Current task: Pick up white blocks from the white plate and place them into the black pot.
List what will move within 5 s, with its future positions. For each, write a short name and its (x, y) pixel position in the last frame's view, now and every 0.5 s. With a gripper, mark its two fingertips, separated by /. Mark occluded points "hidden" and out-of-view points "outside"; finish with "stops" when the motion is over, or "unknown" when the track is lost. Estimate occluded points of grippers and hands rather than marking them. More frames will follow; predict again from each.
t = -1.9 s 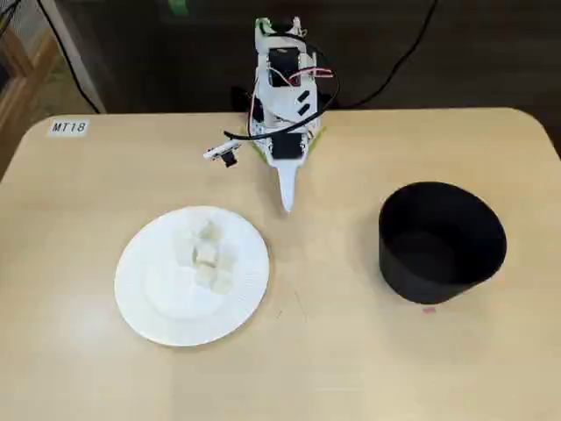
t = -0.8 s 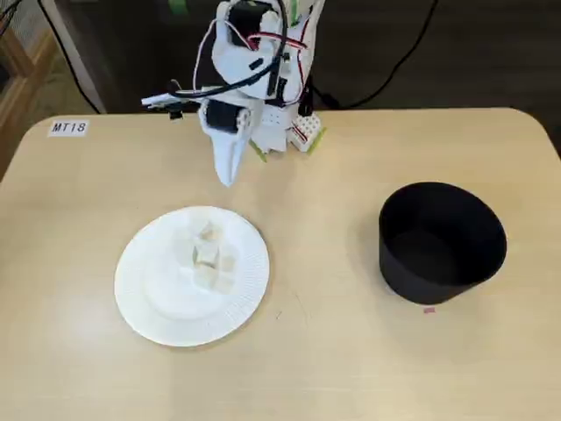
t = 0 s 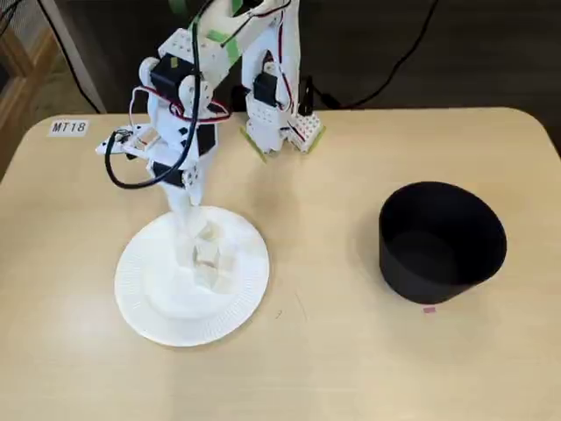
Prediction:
white block: (185, 252) (185, 252) (185, 258) (186, 264) (178, 262) (225, 228) (357, 213) (450, 215) (451, 271) (430, 268) (430, 268)
white robot gripper: (184, 230)/(196, 206) (171, 250)/(188, 223) (166, 266)/(184, 238) (174, 273)/(188, 253) (168, 271)/(183, 255) (220, 241)/(233, 227) (364, 222)/(359, 219) (469, 214)/(442, 217) (455, 213)/(413, 216) (287, 216)/(292, 208) (204, 210)/(230, 189)

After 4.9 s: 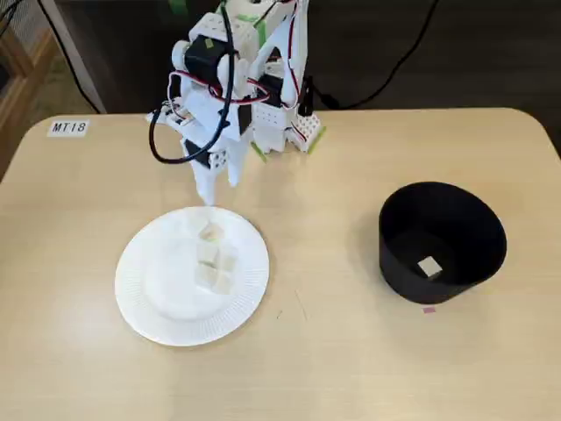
white block: (430, 268) (430, 268) (430, 268) (430, 268) (430, 268) (430, 268) (430, 268) (430, 264) (430, 259) stops
white block: (202, 228) (202, 228) (203, 226) (178, 228) (262, 205) (444, 173) (443, 199) (445, 223) (450, 245) (453, 262) (453, 262)
white robot gripper: (209, 205)/(234, 186) (181, 231)/(216, 201) (187, 232)/(213, 212) (164, 236)/(188, 221) (259, 210)/(265, 204) (461, 175)/(436, 184) (458, 203)/(436, 209) (408, 216)/(393, 218) (327, 219)/(321, 217) (256, 223)/(260, 216) (228, 230)/(243, 220)

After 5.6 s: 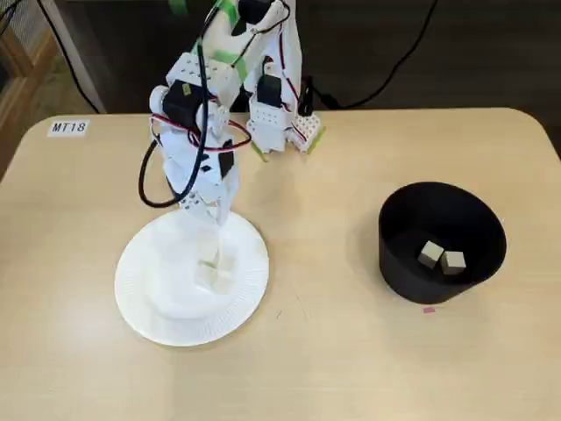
white block: (207, 253) (207, 253) (207, 253) (207, 253) (209, 254) (217, 262) (219, 266) (219, 268) (219, 268) (220, 267) (225, 266)
white robot gripper: (195, 239)/(222, 225) (192, 249)/(221, 239) (194, 254)/(220, 247) (188, 254)/(217, 246) (190, 259)/(225, 250) (193, 266)/(234, 255) (178, 267)/(213, 256) (159, 267)/(191, 254) (168, 284)/(197, 263) (182, 296)/(210, 267) (191, 298)/(210, 272)

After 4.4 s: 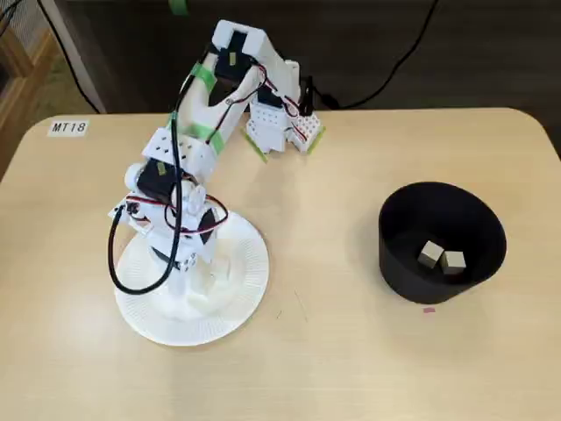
white block: (201, 281) (204, 282) (193, 272) (272, 246) (444, 213) (428, 252) (420, 276) stops
white robot gripper: (179, 296)/(209, 266) (194, 297)/(213, 273) (181, 302)/(200, 268) (269, 276)/(274, 247) (459, 222)/(436, 214) (457, 243)/(423, 230) (359, 238)/(350, 228) (259, 259)/(265, 242) (216, 285)/(233, 259) (213, 288)/(232, 262) (210, 288)/(224, 266)

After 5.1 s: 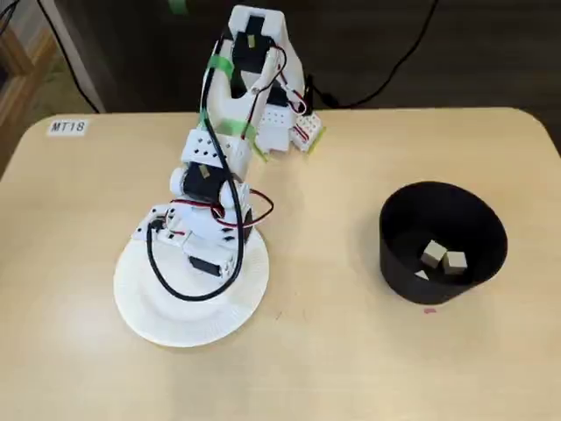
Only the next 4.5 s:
white block: (217, 274) (163, 303) (257, 273) (351, 244) (445, 215) (439, 249) (435, 270) stops
white robot gripper: (209, 288)/(223, 267) (157, 315)/(173, 295) (259, 283)/(261, 272) (360, 251)/(349, 250) (462, 218)/(437, 227) (439, 224)/(428, 226) (365, 179)/(363, 175) (276, 125)/(276, 120) (283, 176)/(283, 172) (289, 218)/(289, 214)

